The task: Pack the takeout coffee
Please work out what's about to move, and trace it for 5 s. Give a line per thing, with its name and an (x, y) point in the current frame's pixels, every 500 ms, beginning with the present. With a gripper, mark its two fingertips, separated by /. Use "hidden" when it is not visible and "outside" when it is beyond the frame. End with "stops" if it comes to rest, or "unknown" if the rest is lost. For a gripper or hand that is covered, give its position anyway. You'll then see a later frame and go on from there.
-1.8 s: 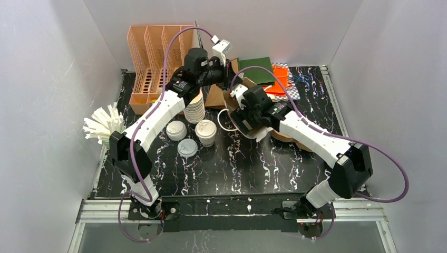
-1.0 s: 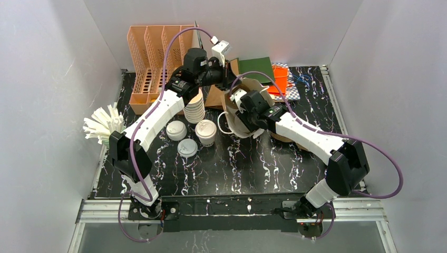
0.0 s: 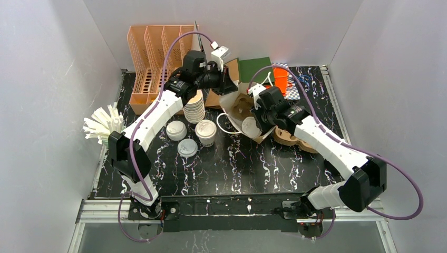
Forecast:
brown paper bag: (247, 114) (249, 119) (250, 116) (252, 114) (254, 112) (250, 116) (249, 118) (249, 120) (249, 120) (253, 120) (252, 123)
green coffee cup with white lid: (251, 126) (251, 118) (251, 113) (252, 108) (254, 105) (237, 118) (239, 118) stops
robot's left gripper: (237, 88)/(238, 88) (235, 95)/(236, 96) (233, 99)/(234, 99) (233, 95)/(234, 95) (232, 89)/(234, 90) (232, 87)/(234, 87) (236, 80)/(242, 84) (235, 85)/(242, 91) (236, 82)/(244, 89) (243, 85)/(244, 86) (242, 88)/(243, 88)
robot's right gripper: (258, 125)/(261, 123) (259, 121)/(262, 120) (260, 117)/(263, 117) (261, 106)/(264, 107) (263, 105)/(265, 106) (244, 115)/(247, 114) (247, 115)/(249, 114) (248, 117)/(251, 116) (248, 117)/(251, 116) (248, 120)/(251, 119) (247, 122)/(250, 121)

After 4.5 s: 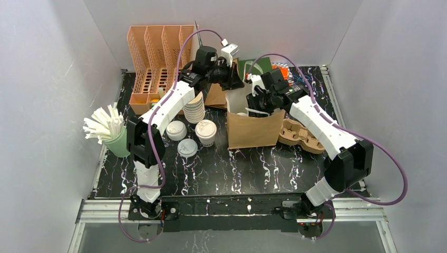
brown paper bag: (254, 120) (252, 124) (246, 120) (239, 117) (237, 109) stops
green coffee cup with white lid: (242, 117) (240, 119) (242, 87) (234, 96) (239, 148) (241, 151) stops
robot's left gripper: (244, 85)/(244, 85) (241, 89)/(242, 89) (231, 87)/(232, 87) (224, 86)/(225, 86) (223, 78)/(224, 79) stops
robot's right gripper: (248, 120)/(251, 119) (247, 121)/(250, 119) (252, 88)/(255, 87) (247, 93)/(250, 93) (250, 144)/(252, 144) (245, 159)/(247, 159) (244, 155)/(253, 154) (252, 145)/(269, 144) (244, 141)/(263, 141) (231, 147)/(252, 148) (236, 145)/(257, 147)

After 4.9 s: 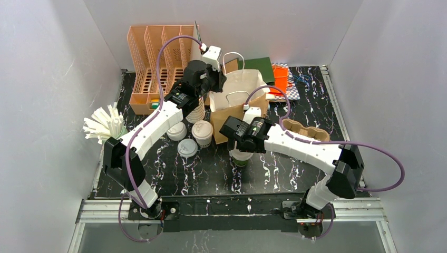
brown paper bag: (238, 106) (238, 106) (238, 106) (237, 106) (237, 106) (238, 108) (238, 112) (238, 115) (238, 117) (237, 119) (237, 121)
green coffee cup with white lid: (242, 153) (242, 153) (242, 153) (242, 153) (242, 152) (247, 142) (253, 124) (256, 111) (252, 109) (248, 108) (247, 106)
robot's left gripper: (224, 77)/(226, 77) (224, 78)/(225, 78) (224, 78)/(225, 79) (223, 79)/(225, 80) (224, 80)/(226, 80) (224, 80)/(226, 80) (227, 84)/(229, 85) (231, 88)/(233, 89) (231, 84)/(233, 85) (223, 84)/(235, 90) (227, 85)/(238, 92)
robot's right gripper: (236, 145)/(257, 147) (231, 145)/(253, 146) (233, 149)/(254, 148) (233, 149)/(253, 148) (234, 148)/(254, 148) (234, 144)/(253, 144) (243, 123)/(265, 122) (252, 102)/(274, 100) (243, 95)/(266, 90) (251, 106)/(273, 101) (243, 104)/(265, 99)

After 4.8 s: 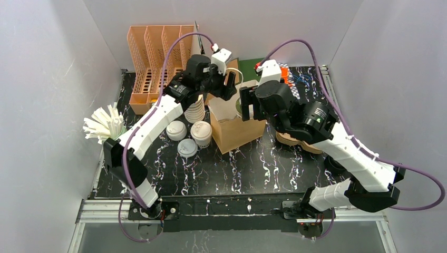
brown paper bag: (237, 120) (238, 123) (242, 122) (248, 122) (246, 126) stops
green coffee cup with white lid: (246, 106) (249, 105) (252, 116) (256, 123) (251, 118) (247, 121) (246, 119) (252, 113) (251, 119) (254, 122) (255, 122)
robot's left gripper: (225, 84)/(237, 91) (233, 91)/(234, 92) (240, 97)/(241, 98) (244, 100)/(245, 101) (245, 107)/(246, 107) (242, 109)/(243, 110) (241, 106)/(242, 107) (241, 106)/(242, 106) (243, 106)/(244, 107) (244, 107)/(245, 107) (245, 113)/(246, 113)
robot's right gripper: (243, 105)/(265, 99) (249, 100)/(271, 96) (248, 112)/(267, 107) (254, 123)/(273, 118) (248, 114)/(267, 110) (242, 120)/(259, 117) (243, 118)/(261, 113) (249, 111)/(268, 105) (243, 122)/(260, 116) (250, 119)/(268, 113) (251, 125)/(268, 118)

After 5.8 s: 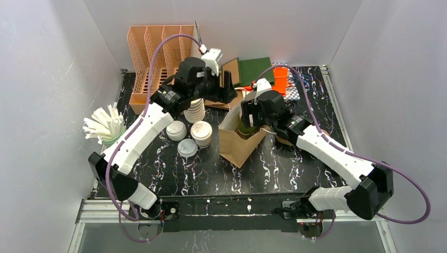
brown paper bag: (243, 132) (245, 129) (245, 128) (246, 128) (245, 126) (246, 120) (248, 119) (248, 128) (248, 129) (250, 123) (251, 121)
green coffee cup with white lid: (247, 124) (247, 120) (249, 116) (250, 115) (251, 115) (251, 117) (251, 123) (250, 133) (251, 139) (248, 134) (249, 131)
robot's left gripper: (222, 91)/(237, 94) (233, 80)/(243, 84) (232, 66)/(243, 73) (236, 84)/(246, 90) (238, 100)/(239, 101) (238, 97)/(239, 97) (245, 102)/(245, 102) (241, 113)/(241, 114) (243, 109)/(243, 110) (243, 101)/(243, 102) (241, 101)/(242, 101)
robot's right gripper: (243, 117)/(260, 112) (245, 117)/(261, 112) (245, 113)/(261, 108) (247, 111)/(262, 106) (248, 111)/(263, 105) (247, 119)/(261, 114) (249, 117)/(264, 112) (253, 120)/(253, 120) (243, 120)/(256, 115) (239, 129)/(258, 124) (239, 133)/(258, 126)

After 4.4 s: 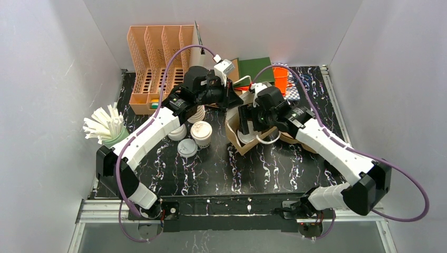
green coffee cup with white lid: (248, 135) (248, 132) (252, 129) (260, 128) (261, 122) (256, 122) (252, 123) (253, 122) (253, 121) (257, 114) (264, 111)
robot's left gripper: (243, 101)/(244, 102) (241, 101)/(242, 101) (241, 103)/(241, 103) (247, 100)/(247, 101) (248, 108)/(248, 108) (227, 104)/(243, 109) (230, 69)/(237, 68) (233, 80)/(241, 76) (239, 82)/(249, 80) (242, 80)/(251, 80) (250, 87)/(260, 88)
robot's right gripper: (240, 128)/(258, 122) (239, 132)/(257, 126) (246, 132)/(263, 127) (253, 123)/(272, 120) (254, 113)/(272, 115) (246, 114)/(263, 114) (243, 117)/(259, 113) (244, 114)/(260, 111) (244, 114)/(261, 110) (248, 106)/(265, 103) (255, 104)/(273, 99)

